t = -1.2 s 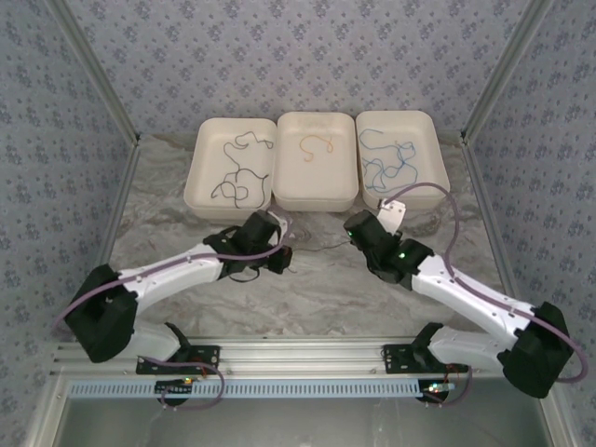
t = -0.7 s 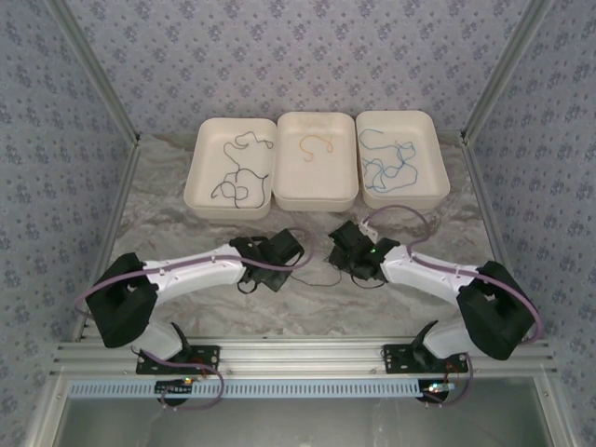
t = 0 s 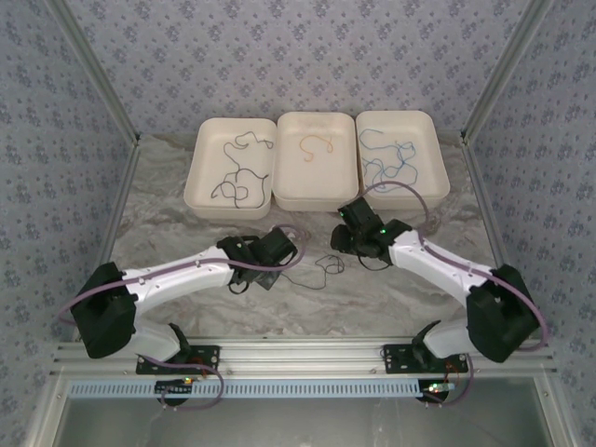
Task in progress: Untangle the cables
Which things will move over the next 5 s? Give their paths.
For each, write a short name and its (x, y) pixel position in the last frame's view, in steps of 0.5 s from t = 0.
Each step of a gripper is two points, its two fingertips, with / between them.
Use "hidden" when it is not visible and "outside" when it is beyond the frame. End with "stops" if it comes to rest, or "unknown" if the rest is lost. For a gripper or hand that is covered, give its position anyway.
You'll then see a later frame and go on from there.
black cable: (319, 272) (319, 272) (319, 272) (319, 272) (319, 272) (335, 234) (375, 177) (400, 153) (410, 146) (331, 159) (249, 154)
robot's left gripper: (264, 266)/(265, 266) (264, 266)/(265, 266) (264, 266)/(265, 266) (264, 266)/(265, 266) (264, 266)/(265, 267) (269, 272)/(270, 273) (279, 279)/(280, 280) (285, 277)/(285, 278) (291, 277)/(292, 277) (259, 225)/(260, 226) (209, 195)/(210, 195)
robot's right gripper: (337, 239)/(349, 242) (331, 248)/(341, 248) (332, 253)/(342, 251) (330, 257)/(338, 255) (333, 258)/(337, 257) (353, 202)/(354, 202) (456, 73)/(456, 74) (509, 35)/(509, 36) (520, 22)/(520, 23) (357, 63)/(358, 64) (252, 71)/(252, 71)

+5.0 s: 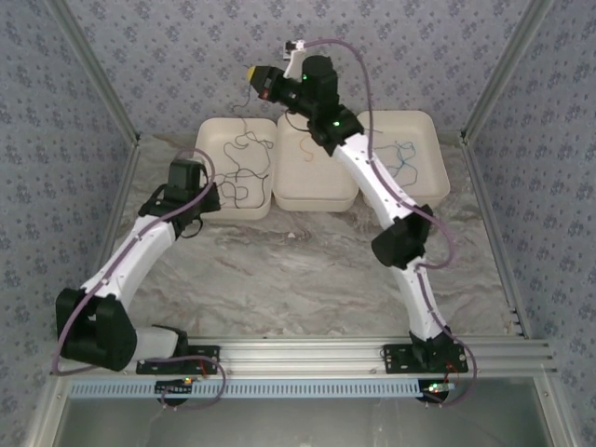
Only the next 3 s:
black cable: (249, 154) (241, 163) (243, 177) (240, 183) stops
robot's left gripper: (209, 195)/(209, 194) (206, 200)/(219, 195) (194, 198)/(214, 188) (174, 229)/(201, 213) (152, 250)/(183, 232) (158, 242)/(191, 235) (165, 223)/(197, 218)
robot's right gripper: (251, 71)/(252, 71) (240, 110)/(251, 117) (253, 123)/(269, 127) (353, 159)/(387, 166) (427, 233)/(461, 247) (420, 229)/(453, 240) (409, 215)/(441, 222)

